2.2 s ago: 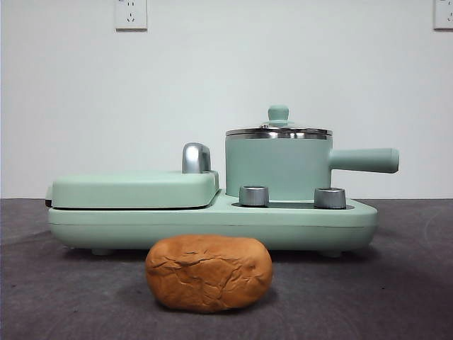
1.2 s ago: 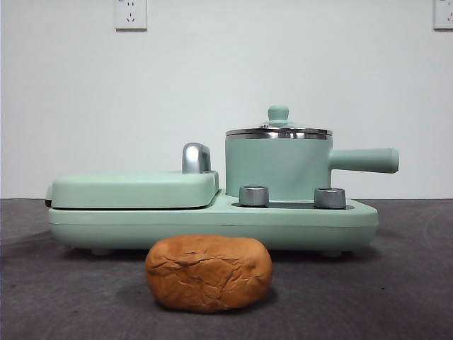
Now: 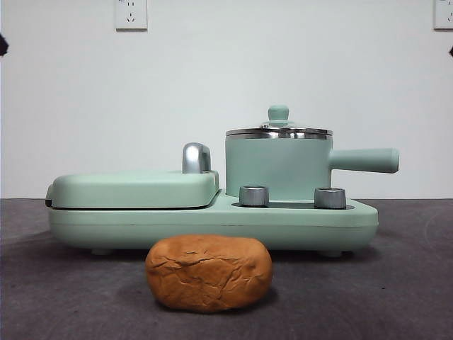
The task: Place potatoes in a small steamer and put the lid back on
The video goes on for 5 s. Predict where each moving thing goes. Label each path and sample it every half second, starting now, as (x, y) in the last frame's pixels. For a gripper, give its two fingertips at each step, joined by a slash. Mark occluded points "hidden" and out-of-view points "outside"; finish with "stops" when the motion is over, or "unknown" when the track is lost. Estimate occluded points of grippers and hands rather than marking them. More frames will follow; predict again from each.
glass lid with green knob: (279, 125) (279, 125) (279, 125) (279, 125) (279, 125) (279, 125) (279, 125) (279, 125) (257, 90) (230, 47) (150, 40)
left gripper: (6, 52)/(8, 45) (39, 30)/(49, 19) (97, 20)/(112, 9) (183, 56)/(202, 45) (239, 93)/(258, 86) (270, 108)/(289, 103) (272, 118)/(292, 114) (275, 119)/(292, 116) (254, 77)/(271, 73) (226, 26)/(244, 21) (153, 22)/(176, 21)
right gripper: (449, 52)/(452, 57) (437, 46)/(446, 55) (435, 45)/(444, 55) (434, 44)/(443, 54) (434, 44)/(443, 54) (434, 44)/(443, 54) (434, 44)/(443, 54) (434, 44)/(443, 54) (434, 44)/(443, 53) (433, 43)/(442, 54) (401, 58)/(416, 75)

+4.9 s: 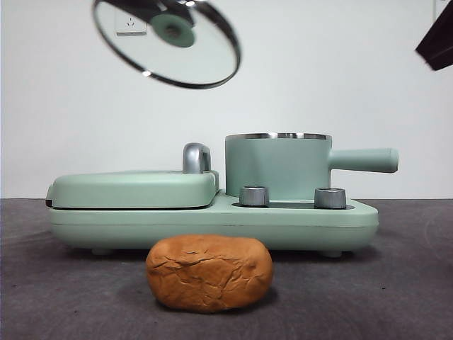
glass lid with green knob: (167, 38) (82, 49) (53, 23) (46, 25) (43, 26) (44, 25) (47, 22) stops
brown potato: (209, 273) (209, 273) (209, 273) (209, 273) (208, 274) (218, 270) (311, 106) (309, 83) (284, 108) hidden hidden
left gripper: (170, 20)/(193, 18) (90, 32)/(114, 31) (51, 2)/(75, 2) (45, 4)/(69, 3) (42, 5)/(66, 4) (43, 4)/(67, 3) (47, 2)/(70, 2) stops
right gripper: (416, 50)/(433, 69) (340, 88)/(349, 100) (268, 176)/(278, 187) (215, 243)/(228, 252) (206, 285)/(244, 273) (218, 270)/(258, 261) (300, 89)/(364, 89) (297, 70)/(346, 70) (274, 100)/(311, 98) (272, 136)/(296, 136) (269, 102)/(296, 108)

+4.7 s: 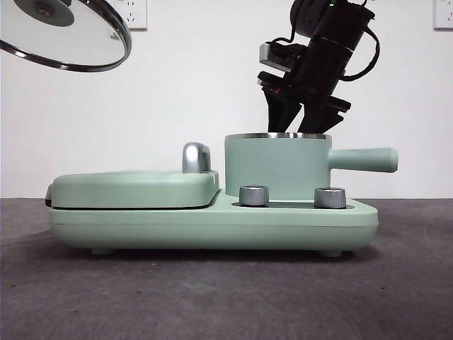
glass lid with green knob: (47, 22) (47, 22) (48, 22) (73, 27) (153, 52) (226, 77) (266, 99) (276, 116) (278, 123) stops
left gripper: (47, 2)/(70, 1) (47, 2)/(70, 1) (48, 2)/(71, 2) (73, 7)/(95, 6) (152, 34)/(172, 31) (223, 61)/(241, 56) (263, 88)/(279, 84) (274, 109)/(290, 106) (276, 116)/(292, 112) (276, 117)/(292, 114) (269, 118)/(291, 114)
right gripper: (270, 144)/(292, 144) (268, 65)/(300, 77) (309, 50)/(349, 66) (386, 81)/(430, 97) (416, 71)/(443, 88) (440, 66)/(452, 83) (445, 71)/(452, 88) (451, 76)/(452, 93) outside outside outside

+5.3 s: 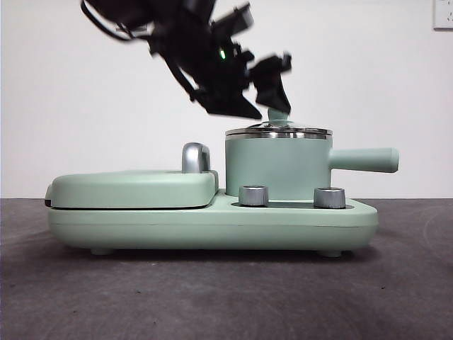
left gripper: (261, 118)/(290, 113) (228, 69)/(258, 54) (180, 72)/(214, 55) (98, 76)/(137, 54) (68, 77)/(97, 61) (72, 77)/(80, 69) (61, 68)/(67, 60) outside outside outside outside
right gripper: outside outside (388, 89)/(430, 106) (331, 88)/(371, 105) (318, 80)/(346, 94) (326, 82)/(334, 90) (327, 82)/(335, 91) (327, 82)/(334, 90) (327, 82)/(335, 90) (328, 82)/(336, 89) (353, 76)/(360, 84)

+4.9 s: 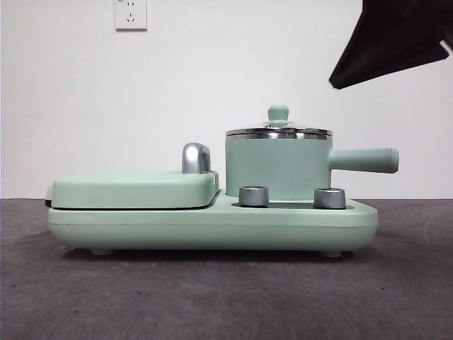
right gripper: (329, 81)/(337, 89) (444, 59)/(449, 67) outside outside outside outside outside outside outside outside outside

